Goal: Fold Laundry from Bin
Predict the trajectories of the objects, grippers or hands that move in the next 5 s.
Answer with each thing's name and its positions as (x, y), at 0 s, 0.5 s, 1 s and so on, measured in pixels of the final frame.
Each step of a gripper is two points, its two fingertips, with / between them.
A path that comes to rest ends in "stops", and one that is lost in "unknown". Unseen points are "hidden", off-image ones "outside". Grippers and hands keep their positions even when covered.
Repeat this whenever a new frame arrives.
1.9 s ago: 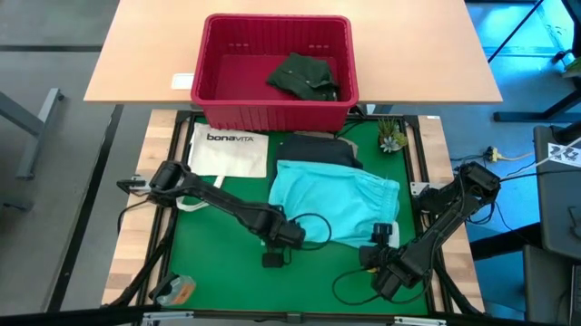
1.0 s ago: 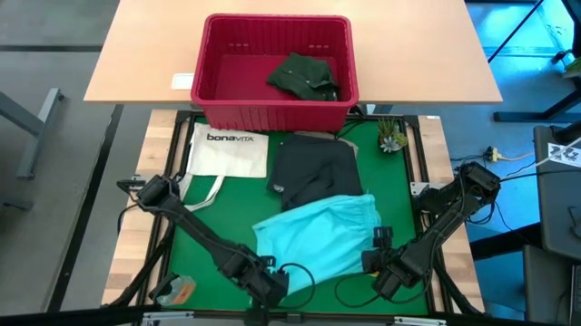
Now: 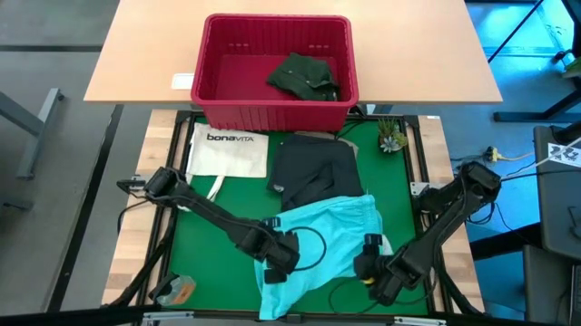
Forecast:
left gripper: (271, 256)/(270, 237) (265, 235)/(264, 230) (267, 235)/(266, 231) (269, 235)/(268, 232) (268, 240)/(268, 231) (266, 242)/(265, 225) (263, 229)/(260, 211) (263, 224)/(259, 207) (265, 224)/(262, 208) (265, 220)/(264, 214) (266, 220)/(265, 216)
right gripper: (365, 249)/(363, 264) (364, 253)/(363, 257) (366, 251)/(365, 256) (367, 249)/(366, 254) (345, 272)/(348, 283) (321, 299)/(326, 316) (313, 301)/(316, 319) (302, 293)/(308, 310) (298, 288)/(304, 306) (296, 285)/(301, 302) (299, 288)/(303, 299)

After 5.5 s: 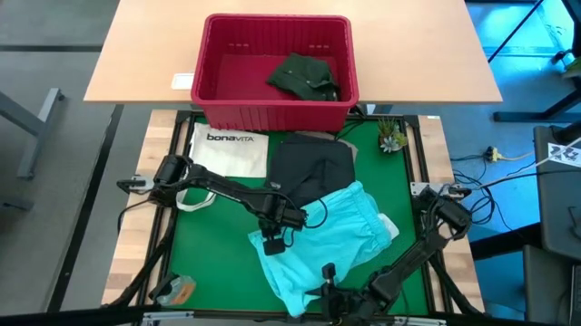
turquoise shorts: (323, 241) (336, 233) (347, 227) (358, 224) (364, 224) stops
left gripper: (268, 221)/(267, 217) (283, 210)/(282, 206) (298, 202)/(296, 199) (311, 200)/(309, 197) (315, 200)/(314, 197) (317, 199)/(316, 193) (315, 205)/(319, 193) (314, 212)/(321, 196) (315, 220)/(325, 205) (316, 225)/(327, 211) (318, 224)/(329, 210)
right gripper: (305, 292)/(306, 295) (328, 272)/(327, 275) (348, 257)/(347, 260) (366, 250)/(365, 253) (376, 249)/(374, 254) (384, 248)/(378, 260) (388, 248)/(380, 262) (388, 251)/(380, 265) (376, 259)/(369, 274) (369, 261)/(364, 276) (370, 254)/(365, 268)

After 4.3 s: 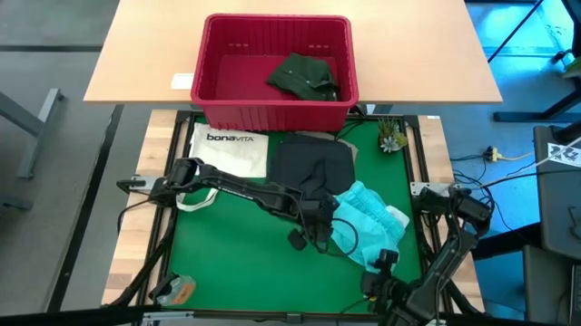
left gripper: (316, 225)/(327, 211) (317, 224)/(328, 210) (318, 224)/(329, 210) (318, 224)/(329, 210) (318, 224)/(329, 210) (325, 222)/(335, 209) (330, 221)/(340, 208) (335, 220)/(343, 208) (339, 212)/(345, 202) (340, 201)/(344, 195) (342, 190)/(345, 185)
right gripper: (369, 264)/(363, 280) (370, 257)/(364, 271) (376, 247)/(372, 256) (388, 233)/(385, 237) (401, 220)/(398, 224) stops

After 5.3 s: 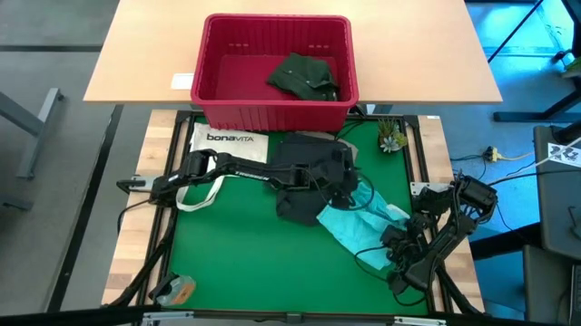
turquoise shorts: (365, 223) (366, 223) (368, 223) (370, 223) (371, 222) (371, 220) (369, 220) (355, 239) (342, 256) (338, 262) (338, 263)
left gripper: (344, 186)/(347, 181) (344, 199)/(349, 187) (340, 208)/(346, 195) (336, 217)/(344, 202) (336, 213)/(343, 200) (339, 201)/(343, 193) (339, 195)/(341, 190) (321, 219)/(323, 216) (301, 250)/(305, 243) (295, 271)/(300, 258) (299, 280)/(304, 263)
right gripper: (399, 223)/(396, 226) (402, 221)/(396, 228) (396, 230)/(389, 241) (390, 239)/(381, 253) (385, 238)/(378, 250) (381, 230)/(376, 238) (374, 227)/(372, 230) (358, 243)/(356, 247) (344, 258)/(341, 263) (345, 265)/(344, 277) (356, 265)/(356, 284)

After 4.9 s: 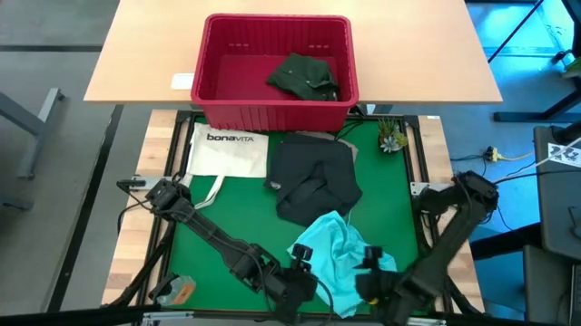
turquoise shorts: (338, 264) (339, 263) (344, 261) (346, 262) (346, 262) (348, 262) (352, 261) stops
left gripper: (295, 282)/(301, 264) (313, 273)/(316, 259) (318, 262)/(319, 256) (319, 261)/(320, 254) (326, 252)/(325, 239) (325, 232)/(322, 216) (328, 229)/(324, 214) (321, 227)/(318, 211) (311, 225)/(310, 207) (303, 221)/(304, 203) (304, 214)/(305, 198)
right gripper: (354, 267)/(355, 286) (363, 255)/(360, 273) (377, 250)/(373, 259) (382, 247)/(376, 259) (377, 239)/(369, 257) (378, 236)/(370, 254) (388, 233)/(377, 249) (386, 236)/(377, 252) (383, 241)/(375, 258) stops

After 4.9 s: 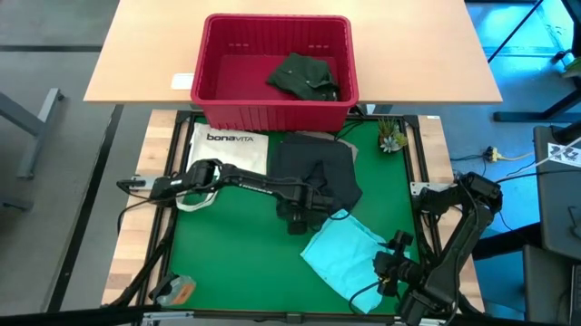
dark navy garment: (314, 177) (314, 177) (314, 177) (314, 175) (314, 170) (315, 166) stops
left gripper: (304, 215)/(305, 197) (306, 210)/(307, 200) (305, 206)/(306, 202) (302, 182)/(303, 178) (301, 159)/(301, 155) (301, 143)/(300, 139) (299, 145)/(297, 138) (298, 152)/(296, 137) (302, 169)/(301, 150) (305, 223)/(308, 205) (302, 266)/(310, 248)
right gripper: (379, 243)/(372, 261) (379, 243)/(372, 261) (379, 243)/(372, 261) (378, 243)/(372, 261) (376, 244)/(371, 261) (375, 244)/(369, 262) (374, 244)/(369, 263) (374, 244)/(369, 263) (375, 251)/(370, 269) (375, 282)/(377, 300) (369, 305)/(374, 322)

